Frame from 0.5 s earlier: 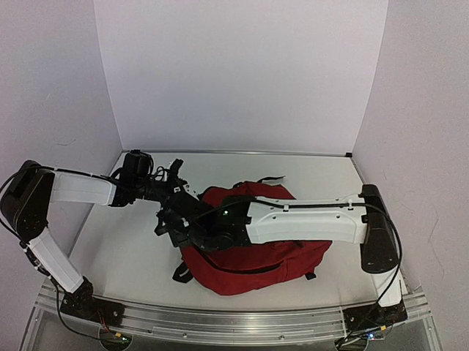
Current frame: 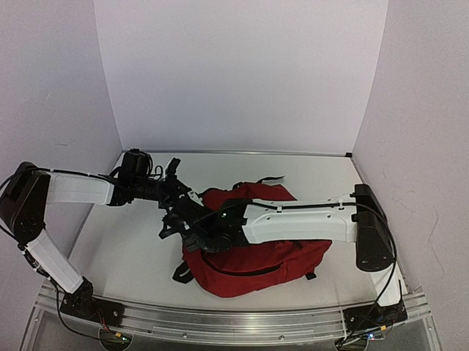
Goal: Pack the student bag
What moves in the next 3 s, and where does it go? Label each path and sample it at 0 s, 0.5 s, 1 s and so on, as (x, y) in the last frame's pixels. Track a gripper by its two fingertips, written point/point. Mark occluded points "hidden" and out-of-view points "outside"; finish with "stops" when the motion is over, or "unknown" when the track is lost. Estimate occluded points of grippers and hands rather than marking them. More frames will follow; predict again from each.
red backpack: (252, 238) (258, 241) (262, 243) (263, 242) (261, 246) stops
robot's left gripper: (196, 195)/(196, 195) (209, 198)/(209, 198) (211, 196)/(211, 196) (222, 191)/(222, 191) (216, 178)/(220, 173) (159, 156)/(173, 144) (92, 173)/(109, 155)
robot's right gripper: (196, 227)/(196, 227) (210, 236)/(211, 236) (208, 242)/(208, 242) (209, 240)/(209, 240) (198, 249)/(212, 241) (216, 174)/(246, 171) (316, 162)/(340, 170)

